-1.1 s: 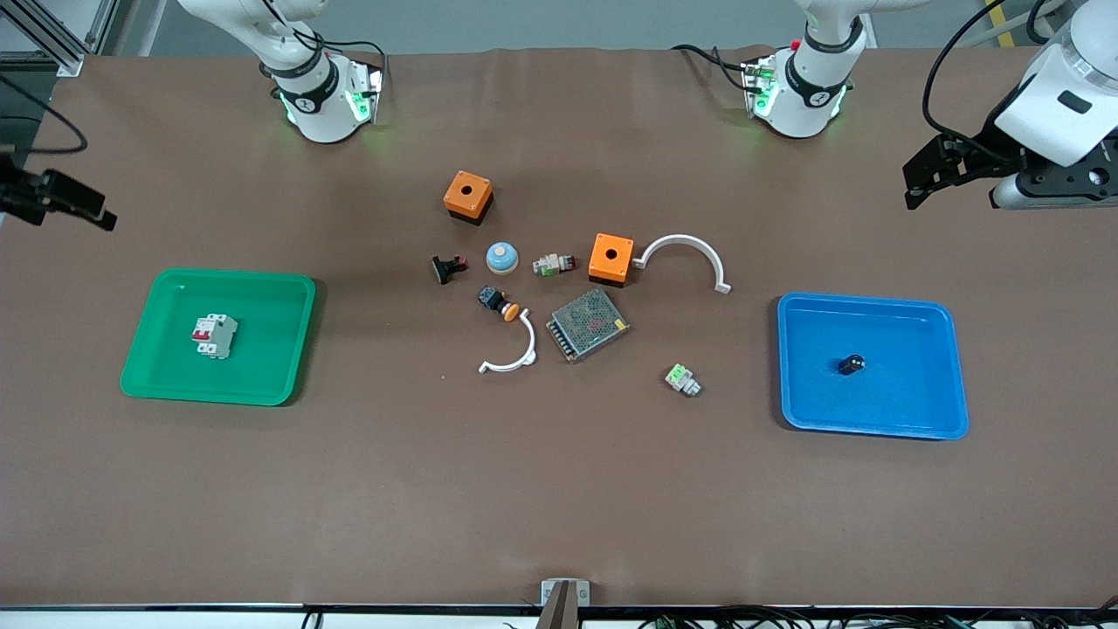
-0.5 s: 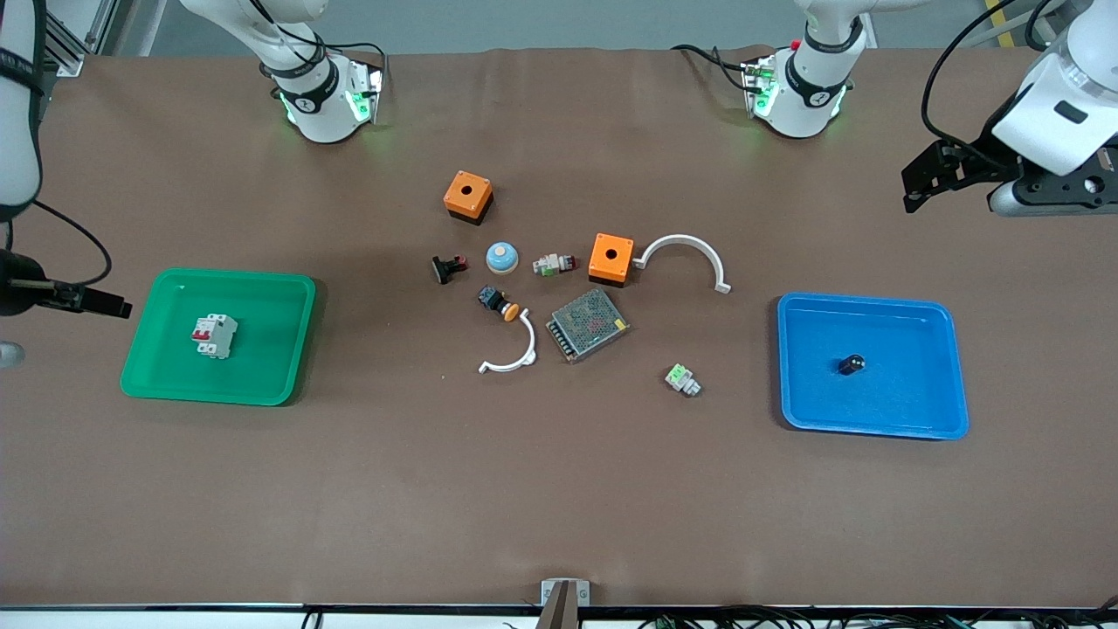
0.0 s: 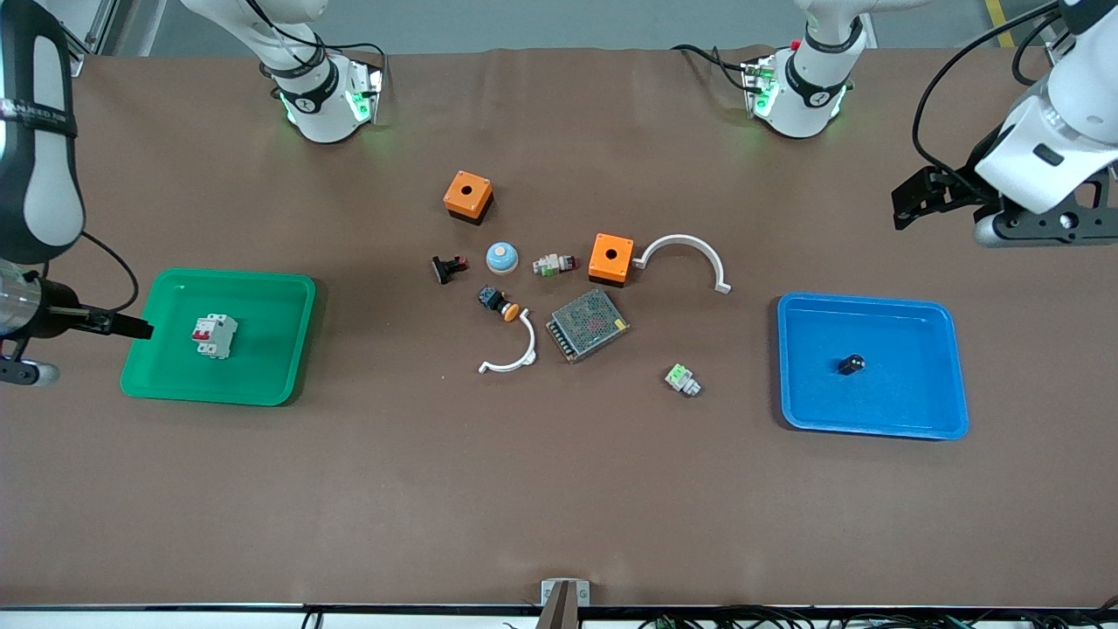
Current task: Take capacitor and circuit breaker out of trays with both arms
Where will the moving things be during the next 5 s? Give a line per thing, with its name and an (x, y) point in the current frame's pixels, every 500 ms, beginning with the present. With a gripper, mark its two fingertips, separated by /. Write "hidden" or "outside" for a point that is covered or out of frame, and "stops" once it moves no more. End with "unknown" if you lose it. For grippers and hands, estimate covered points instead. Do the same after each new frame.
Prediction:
white and red circuit breaker: (215, 335) (215, 335) (215, 335) (215, 335) (223, 336) (282, 342) (399, 339) (426, 340) (446, 340) (456, 339) (456, 339)
robot's left gripper: (900, 223)/(973, 222) (894, 231)/(965, 231) (887, 246)/(957, 246) (879, 262)/(948, 262) (886, 264)/(954, 264) (889, 265)/(958, 264) (890, 266)/(960, 266) (910, 274)/(983, 273) (904, 283)/(975, 282) (909, 282)/(981, 282) (926, 279)/(998, 277)
robot's right gripper: (94, 322)/(149, 332) (131, 323)/(177, 335) (167, 326)/(209, 338) (191, 329)/(231, 340) (209, 335)/(226, 340) (255, 343)/(274, 345) (394, 337)/(414, 338) (451, 335)/(470, 337) (447, 337)/(466, 340) (417, 350)/(463, 360) (283, 362)/(336, 367)

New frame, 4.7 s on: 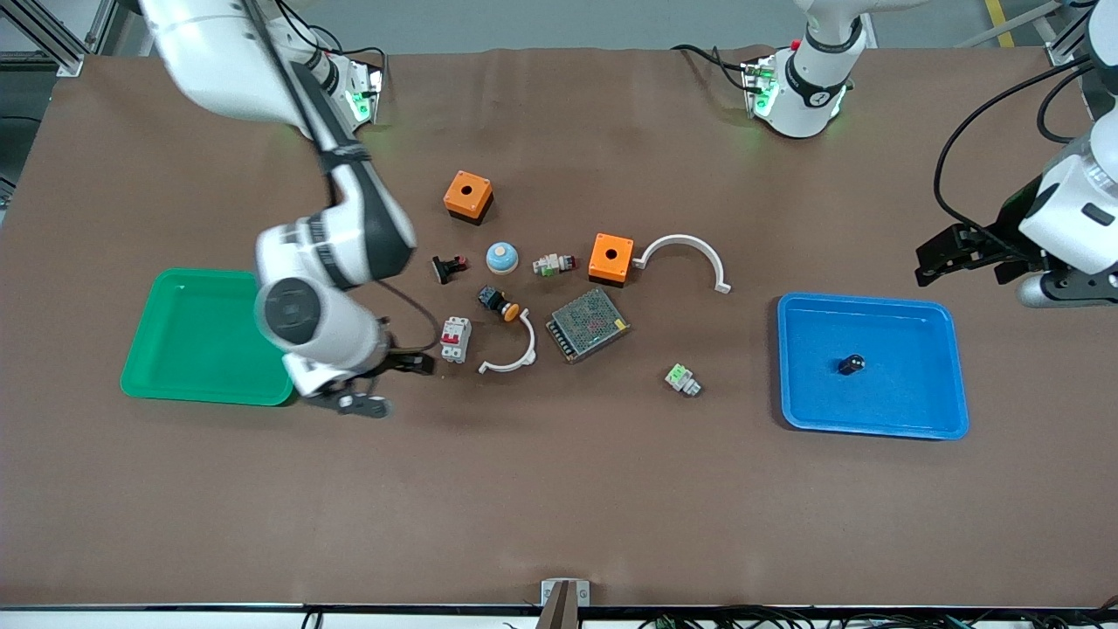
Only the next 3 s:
robot's left gripper: (923, 279)/(995, 277) (925, 278)/(997, 276) (933, 270)/(1007, 268) (932, 262)/(1006, 260) (930, 229)/(1004, 226) (924, 232)/(999, 231) (933, 226)/(1009, 227)
robot's right gripper: (371, 360)/(420, 368) (208, 351)/(264, 354) (100, 325)/(164, 331) (92, 317)/(157, 323) (87, 303)/(151, 309) (88, 271)/(152, 276) (77, 239)/(142, 244)

